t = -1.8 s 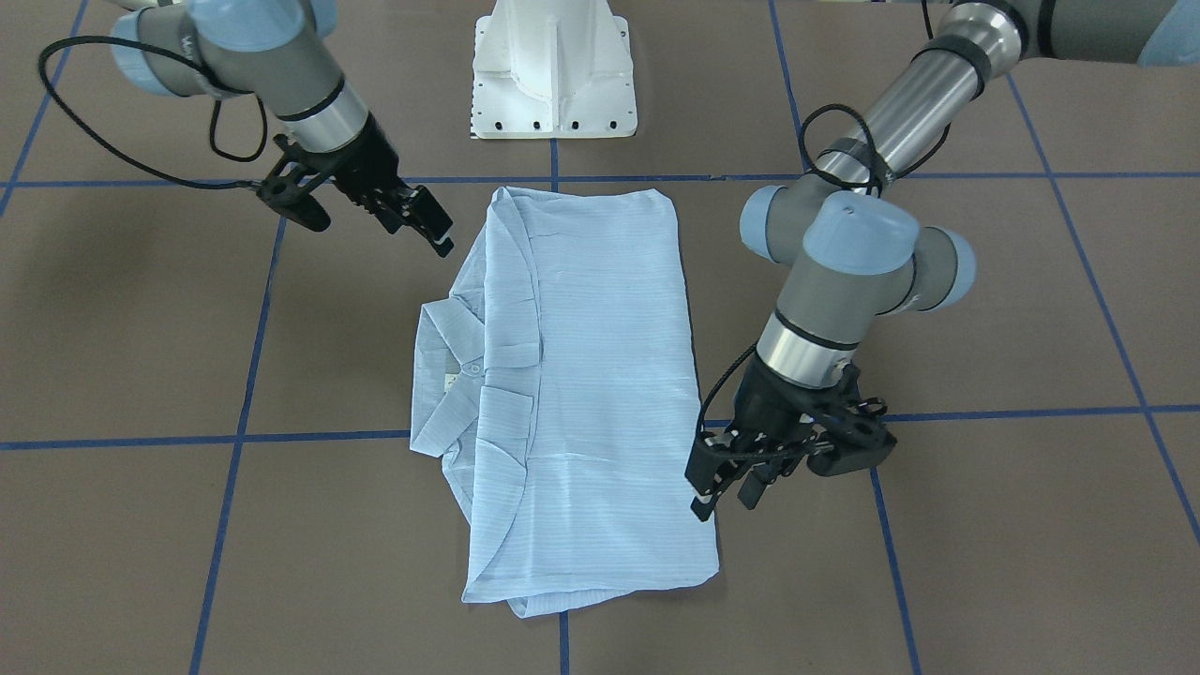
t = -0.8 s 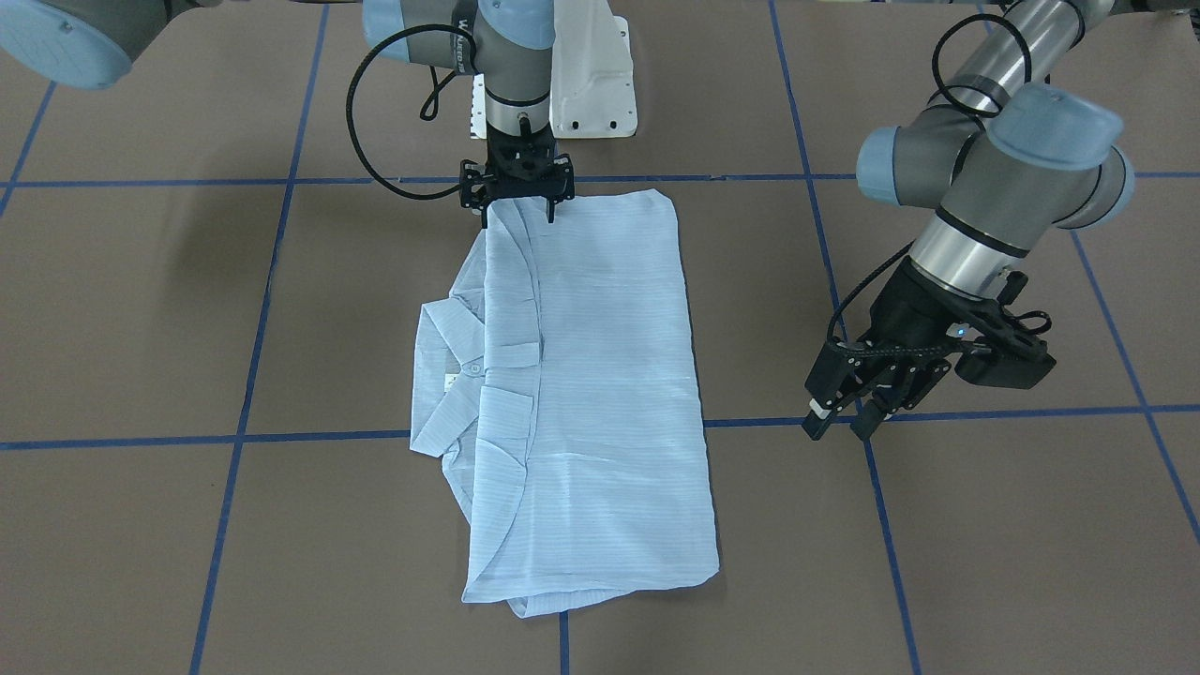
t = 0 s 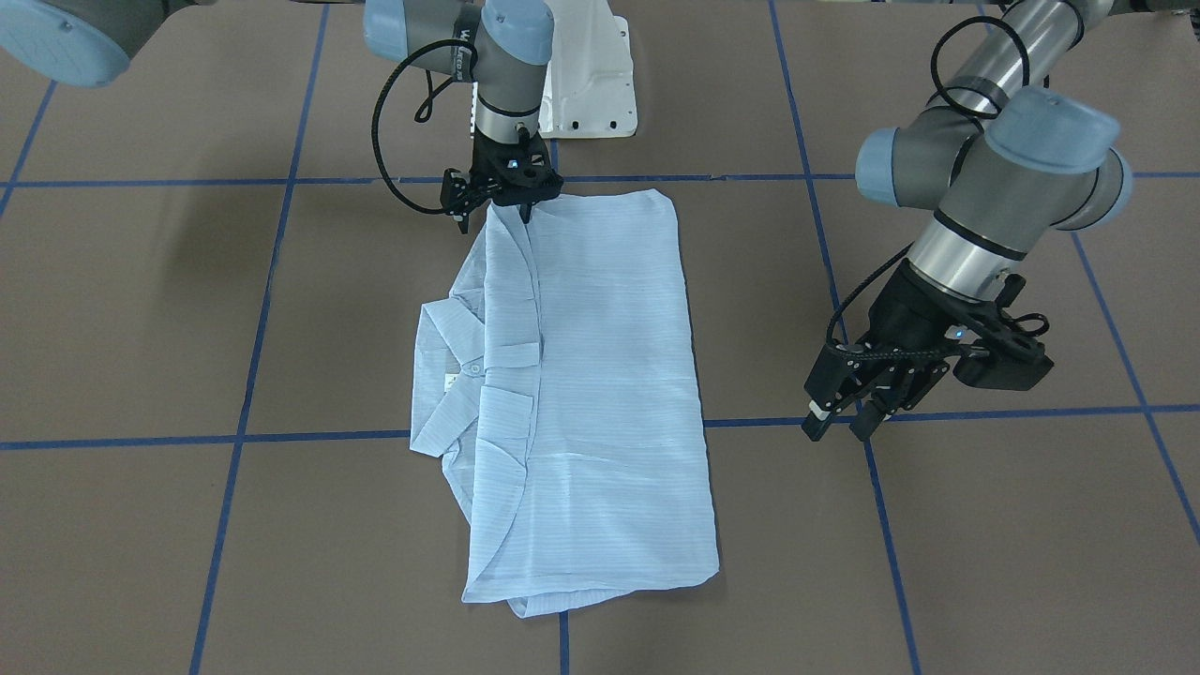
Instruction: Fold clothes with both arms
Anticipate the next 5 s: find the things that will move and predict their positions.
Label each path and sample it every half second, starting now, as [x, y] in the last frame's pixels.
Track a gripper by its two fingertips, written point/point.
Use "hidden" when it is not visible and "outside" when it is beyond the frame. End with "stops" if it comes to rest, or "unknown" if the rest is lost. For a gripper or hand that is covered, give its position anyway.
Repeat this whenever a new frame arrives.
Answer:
robot's right gripper: [521, 222]/[466, 232] [491, 227]/[434, 236] [444, 220]/[384, 227] [439, 213]/[376, 216] [475, 230]/[413, 235] [495, 255]/[435, 261] [474, 269]/[413, 276] [394, 268]/[329, 276] [387, 255]/[320, 260] [467, 228]/[407, 212] [519, 235]/[485, 204]

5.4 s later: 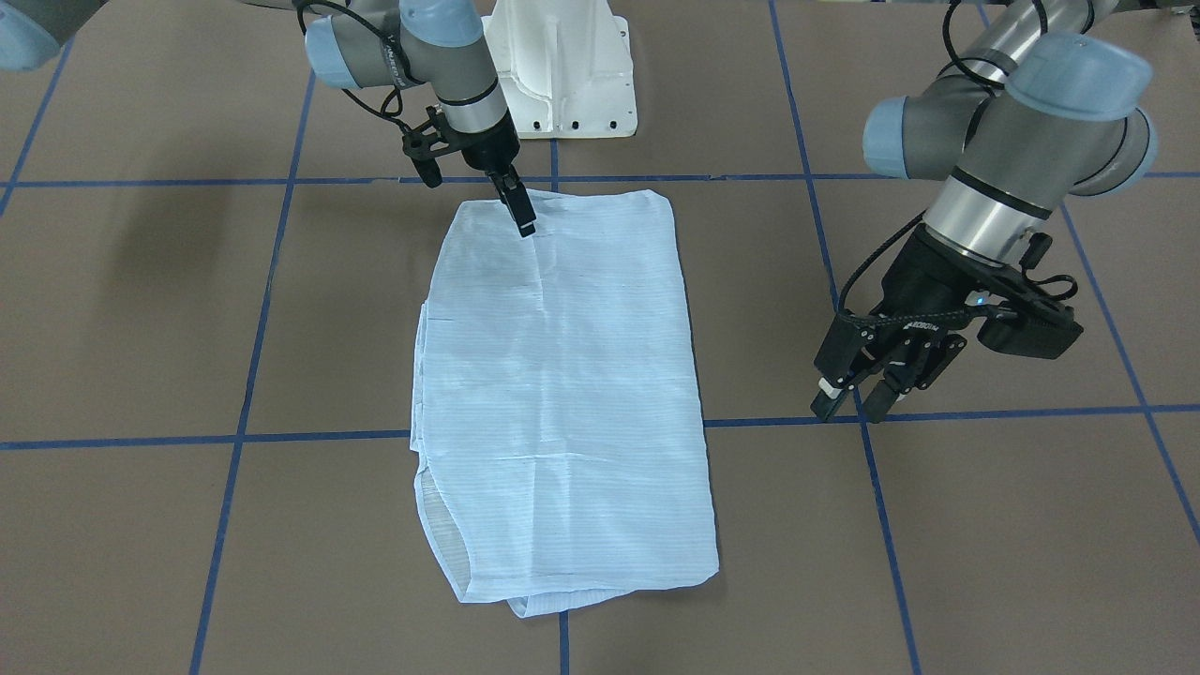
robot's left gripper: [867, 419]/[820, 417] [870, 410]/[824, 407] [870, 409]/[824, 406] [869, 408]/[824, 405] [865, 405]/[821, 404] [779, 311]/[745, 312] [705, 212]/[665, 219] [679, 182]/[642, 193] [655, 191]/[621, 202] [648, 192]/[616, 202] [641, 195]/[618, 203]
robot's right gripper: [528, 236]/[506, 200] [529, 226]/[508, 190] [525, 220]/[505, 184] [521, 209]/[513, 196] [513, 200]/[513, 200] [497, 191]/[497, 191] stops

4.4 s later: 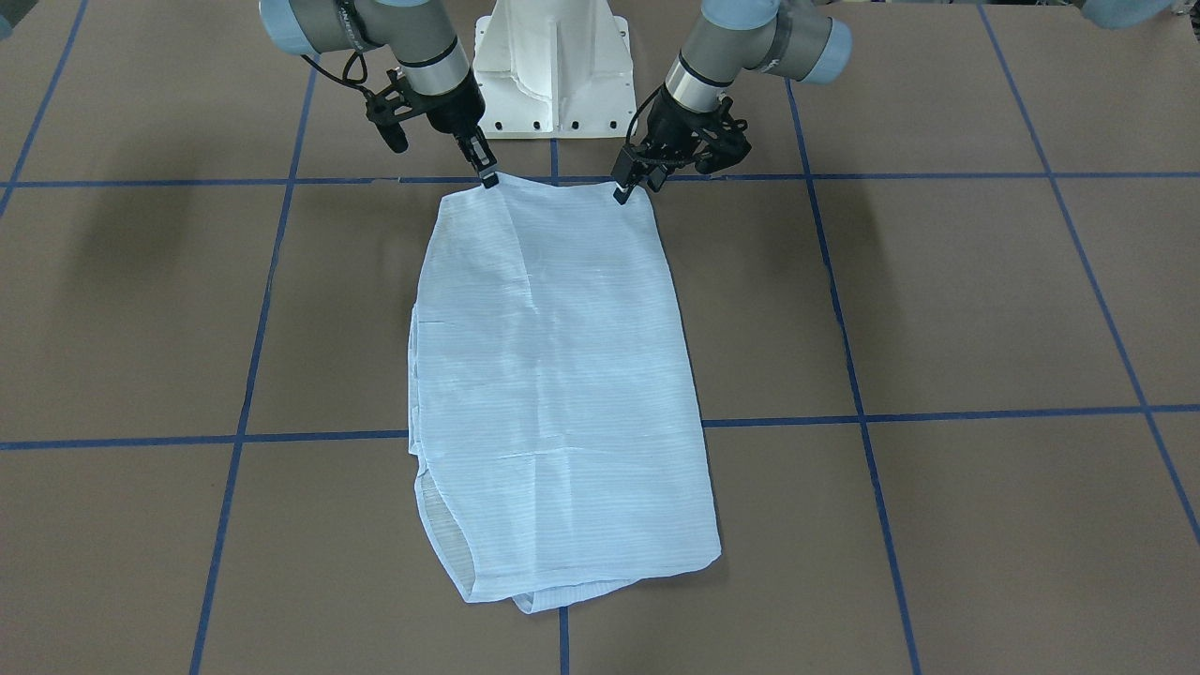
light blue shirt: [559, 394] [559, 394] [559, 393] [557, 385] [558, 407] [560, 429] [562, 448] [564, 461] stops
robot's left gripper: [649, 192]/[617, 202] [643, 194]/[617, 203] [635, 199]/[624, 202] [612, 159]/[612, 159] [626, 171]/[625, 171] [648, 248]/[647, 248] [670, 398]/[670, 398] [694, 491]/[694, 491] [721, 527]/[718, 528] [773, 537]/[727, 555] [901, 519]/[834, 520]
robot's right gripper: [492, 187]/[491, 186] [492, 186]/[492, 186] [493, 186]/[493, 186] [493, 183]/[493, 182] [487, 189]/[487, 189] [478, 259]/[478, 259] [502, 393]/[502, 393] [513, 491]/[513, 490] [506, 528]/[501, 523] [500, 579]/[450, 534] [327, 569]/[261, 530]

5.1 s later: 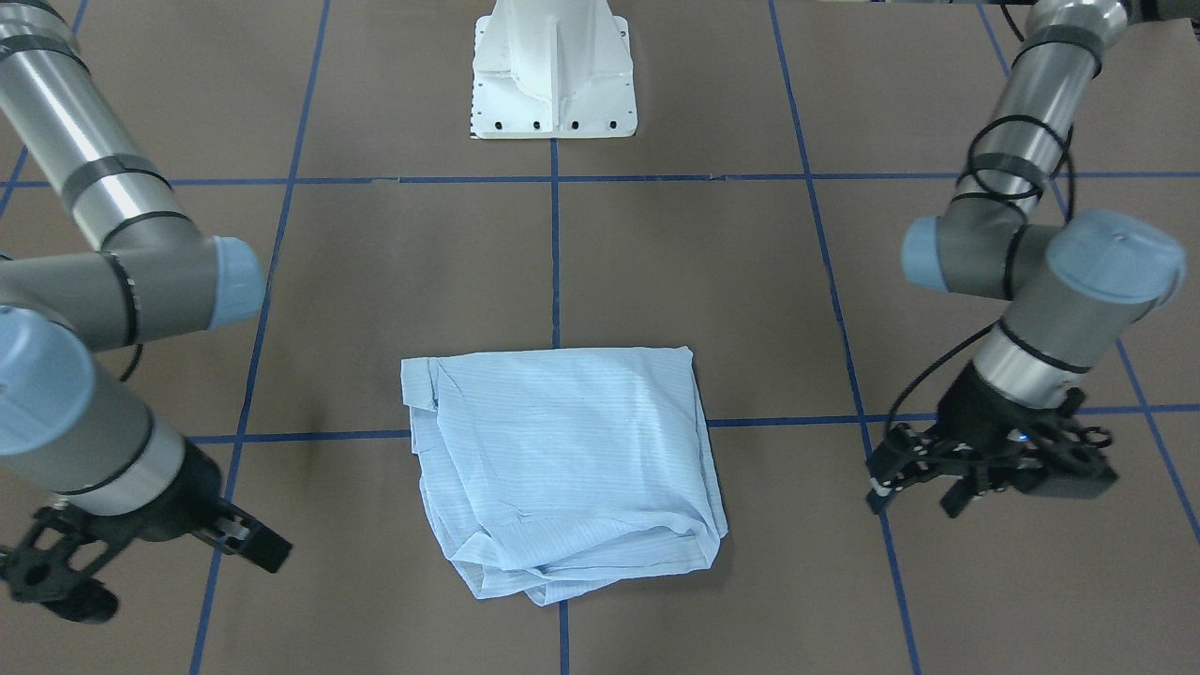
robot's left gripper: [940, 513]/[871, 509] outside/[1138, 422] outside outside outside outside outside outside stops
robot's right gripper: [286, 563]/[217, 526] outside outside outside outside outside stops

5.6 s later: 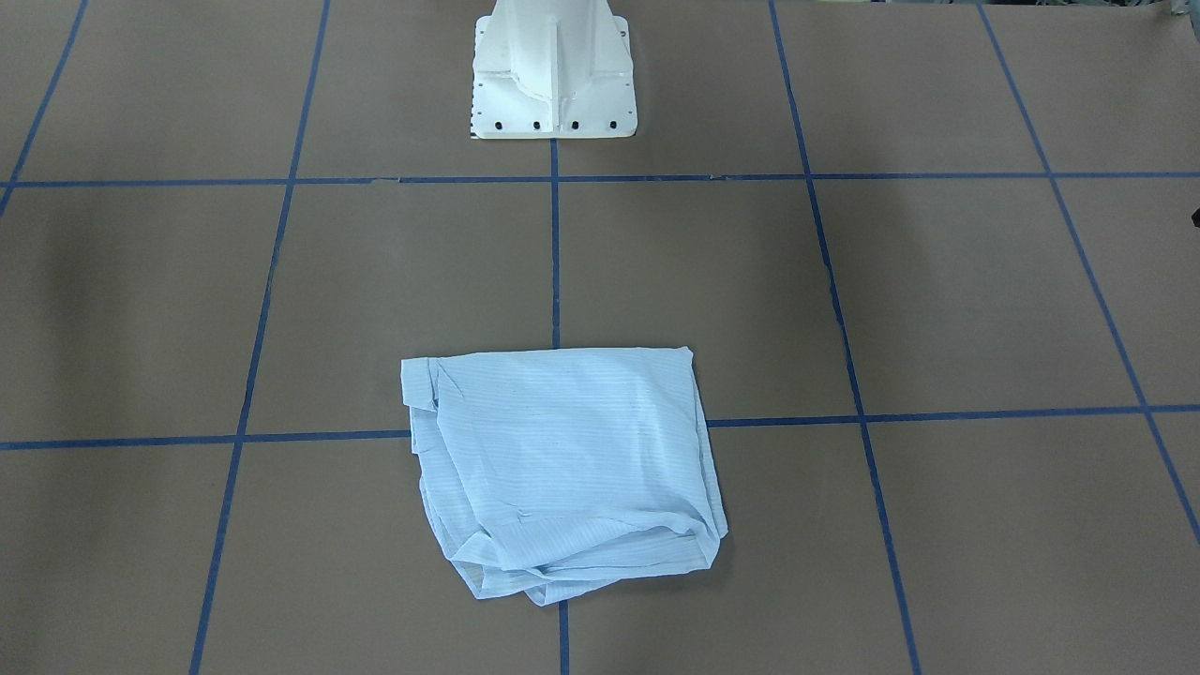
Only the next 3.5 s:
light blue shirt: [564, 467] [564, 467] [564, 467] [564, 467] [575, 453] [647, 364] [718, 275] [759, 223]
metal reacher stick with claw: hidden hidden hidden hidden [356, 103] [427, 112] [498, 122] [540, 128]
robot's left gripper: outside/[1197, 227] outside/[1197, 227] outside/[1198, 228] outside outside stops

